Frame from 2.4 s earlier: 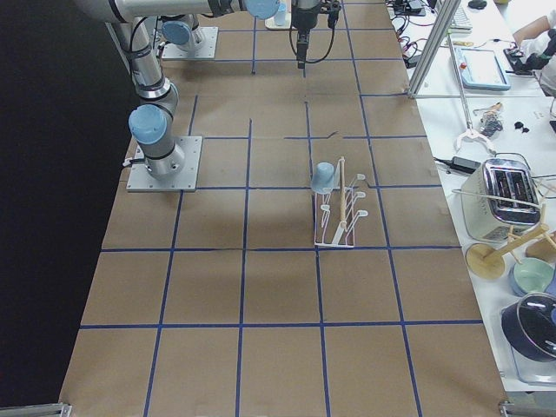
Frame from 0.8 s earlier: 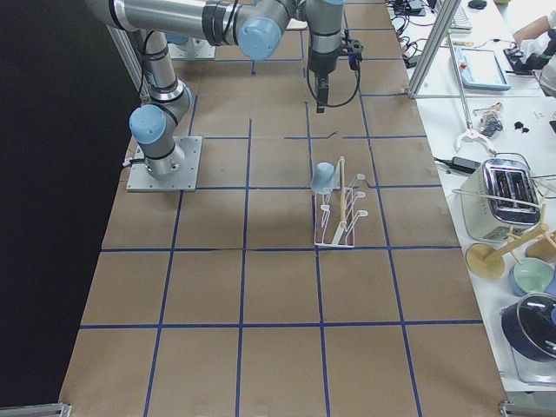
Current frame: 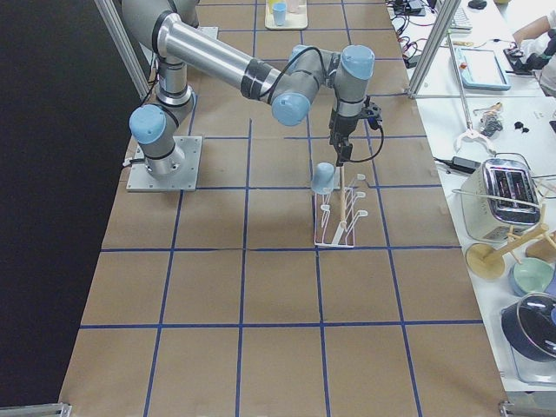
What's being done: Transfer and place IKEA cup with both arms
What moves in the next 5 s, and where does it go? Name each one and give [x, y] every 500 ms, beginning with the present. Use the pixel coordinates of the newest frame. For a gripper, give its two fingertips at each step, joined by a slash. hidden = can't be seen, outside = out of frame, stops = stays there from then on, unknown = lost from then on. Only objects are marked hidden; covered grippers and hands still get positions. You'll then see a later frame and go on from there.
light blue cup: [323, 178] [324, 178] [324, 178] [325, 178] [331, 171] [321, 158] [309, 127] [300, 96] hidden hidden hidden
robot's left gripper: outside outside outside outside outside outside outside outside outside [279, 1]/outside outside
robot's right gripper: [332, 148]/[338, 168] [323, 158]/[328, 177] [318, 163]/[322, 181] [322, 167]/[325, 180] [326, 161]/[329, 174] [318, 148]/[321, 161] [302, 120]/[304, 135] [294, 74]/[292, 92] [297, 30]/[293, 50] outside/[286, 14] outside/[282, 6]

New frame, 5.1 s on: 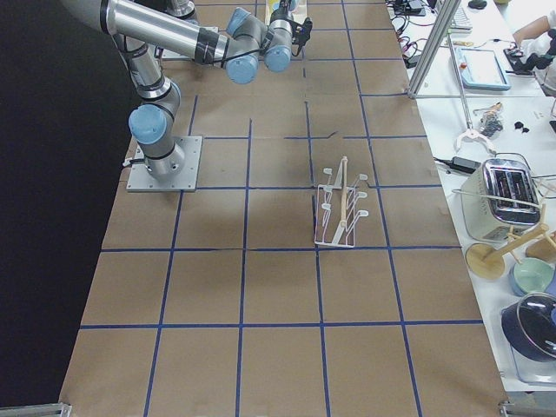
robot's left gripper: outside outside outside outside outside outside outside outside outside [302, 3]/[302, 4] [301, 10]/[301, 10]
robot's right gripper: outside/[282, 6] outside/[282, 6] outside/[283, 5] outside/[283, 5] outside/[283, 5] outside/[283, 11] [301, 10]/[293, 35] [309, 20]/[302, 48] [310, 34]/[307, 59] [305, 48]/[303, 65] [304, 52]/[303, 68]

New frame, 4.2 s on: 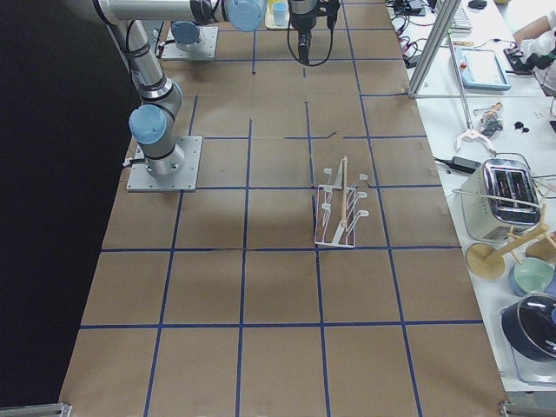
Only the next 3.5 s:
robot's left gripper: outside [302, 6]/[302, 7] [300, 12]/[300, 12] [298, 14]/[298, 15] [299, 15]/[299, 17] [302, 5]/[302, 15] outside/[307, 5] outside/[303, 0]
robot's right gripper: [307, 42]/[305, 63] [305, 52]/[303, 68] stops

